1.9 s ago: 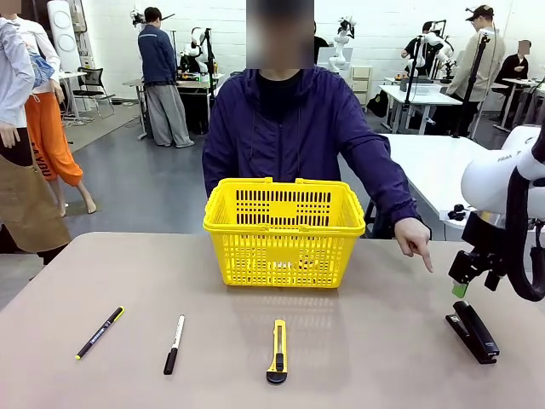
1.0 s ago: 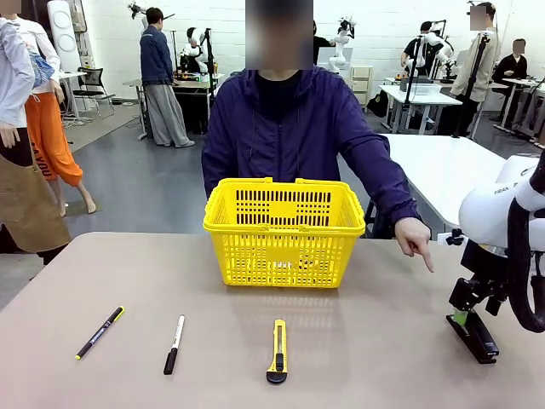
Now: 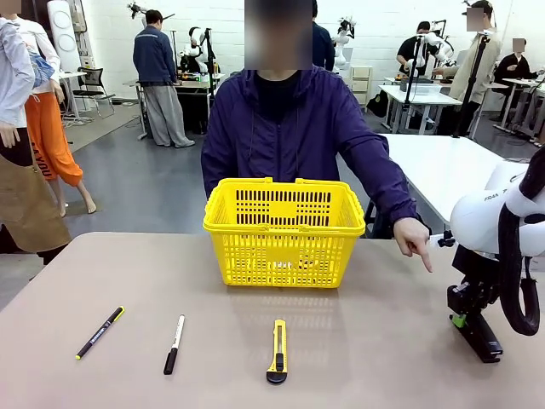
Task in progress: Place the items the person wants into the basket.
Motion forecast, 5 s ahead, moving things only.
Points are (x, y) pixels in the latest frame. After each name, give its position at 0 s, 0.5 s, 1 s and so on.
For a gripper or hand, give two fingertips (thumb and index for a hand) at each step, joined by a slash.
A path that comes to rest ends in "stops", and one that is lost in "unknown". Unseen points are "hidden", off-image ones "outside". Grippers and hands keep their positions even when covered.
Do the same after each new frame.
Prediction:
black stapler: (477, 334) (486, 325) (486, 325) (490, 311) (430, 265) (371, 220) (335, 192) (335, 190) (325, 188) (311, 209) (310, 228)
hand on the right: (410, 256)/(431, 272) (410, 254)/(432, 270) (405, 243)/(413, 254) outside outside outside outside outside outside outside outside
robot's right gripper: (470, 321)/(454, 325) (463, 325)/(461, 326) (462, 326)/(462, 326) (466, 316)/(466, 316) (420, 246)/(420, 246) (329, 199)/(329, 199) (319, 198)/(319, 198) (319, 198)/(319, 198) (300, 194)/(300, 194) (290, 221)/(290, 221) (293, 234)/(293, 234)

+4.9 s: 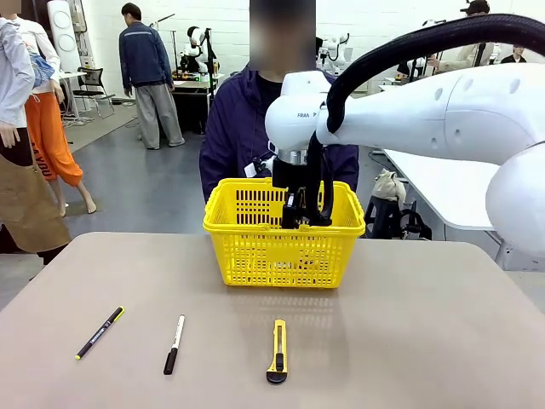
black stapler: (310, 225) (311, 242) (308, 247) (302, 272) stops
robot's right gripper: (292, 231)/(292, 231) (297, 242)/(296, 245) (299, 238)/(294, 244) (299, 232)/(291, 244) (296, 213)/(287, 226) (354, 140)/(336, 151) (469, 169)/(449, 179) (473, 188)/(450, 200) stops

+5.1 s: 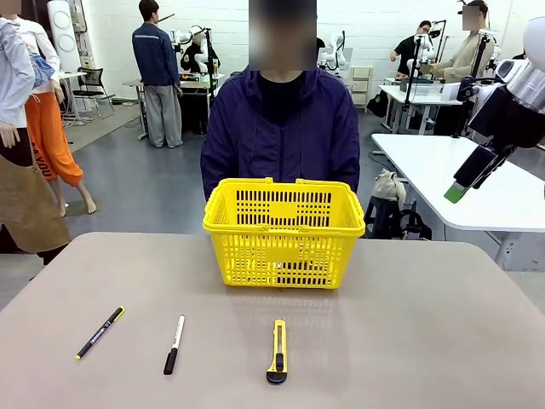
hand on the left: outside outside outside outside outside (196, 154)/(185, 157) (139, 212)/(117, 219) (145, 237)/(124, 252) (146, 253)/(125, 273) (144, 254)/(123, 274) (147, 251)/(126, 271)
robot's left gripper: outside outside outside outside outside outside outside outside outside (55, 271)/(24, 253) (93, 292)/(62, 277)
robot's right gripper: (470, 188)/(448, 200) (517, 168)/(518, 179) outside outside outside stops

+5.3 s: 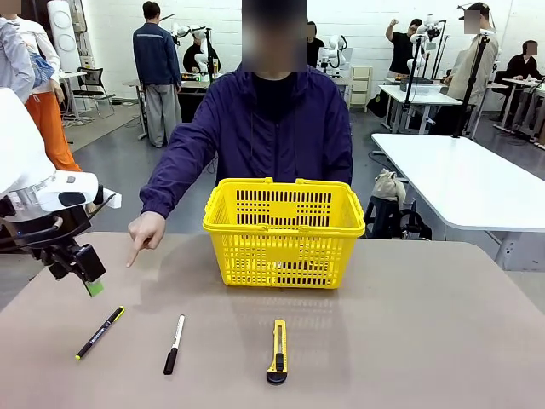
black and yellow highlighter pen: (100, 333) (100, 333) (100, 333) (100, 333) (100, 333) (100, 333) (99, 332) (98, 331) (92, 325) (61, 294) (32, 260)
hand on the left: (150, 247)/(128, 266) (157, 243)/(134, 262) (158, 243)/(136, 262) (160, 241)/(139, 260) (162, 240)/(141, 259) (163, 240)/(141, 259) outside outside outside outside outside
robot's left gripper: (94, 292)/(63, 278) (94, 290)/(62, 275) (104, 309)/(75, 293) (110, 328)/(82, 313) (115, 334)/(88, 317) (122, 326)/(96, 309) (118, 326)/(100, 315) (114, 326)/(104, 319) (111, 323)/(108, 321) (101, 312)/(97, 309) (49, 256)/(46, 253)

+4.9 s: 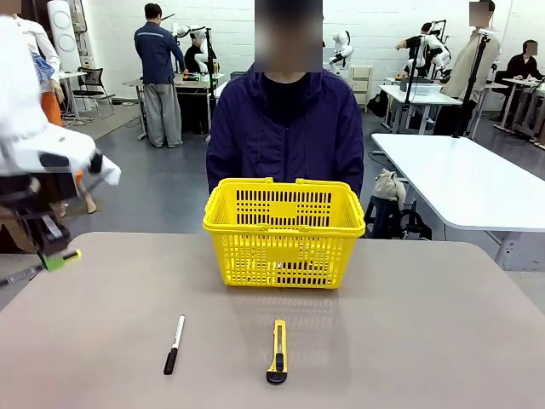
black and yellow highlighter pen: (36, 270) (19, 219) (20, 209) (26, 205) (172, 178) (229, 170) (250, 166) (250, 168) (251, 186) (254, 215) (257, 229)
robot's left gripper: (56, 271)/(53, 267) (38, 216)/(35, 213) (39, 207)/(36, 205) (42, 206)/(39, 204) (189, 177)/(186, 174) (243, 171)/(241, 169) (264, 166)/(261, 164) (262, 168)/(260, 166) (263, 187)/(261, 185) (265, 216)/(263, 214) (267, 232)/(266, 230)

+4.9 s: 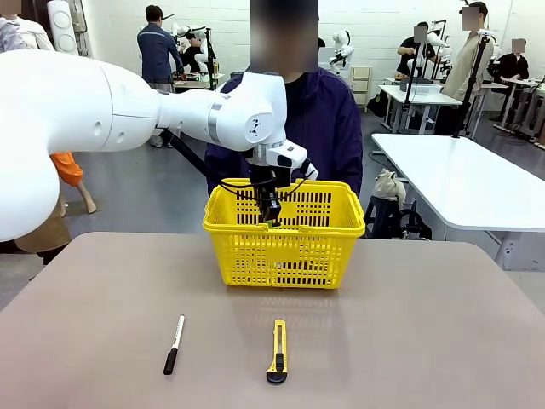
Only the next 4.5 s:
black and yellow highlighter pen: (256, 228) (259, 232) (260, 267) stops
robot's left gripper: (267, 230)/(266, 227) (271, 235)/(267, 228) (273, 233)/(268, 222) (275, 233)/(266, 215) (269, 216)/(259, 198) (212, 177)/(194, 154) (138, 194)/(113, 174) (137, 197)/(113, 179) (137, 195)/(112, 177) (53, 144)/(55, 134)

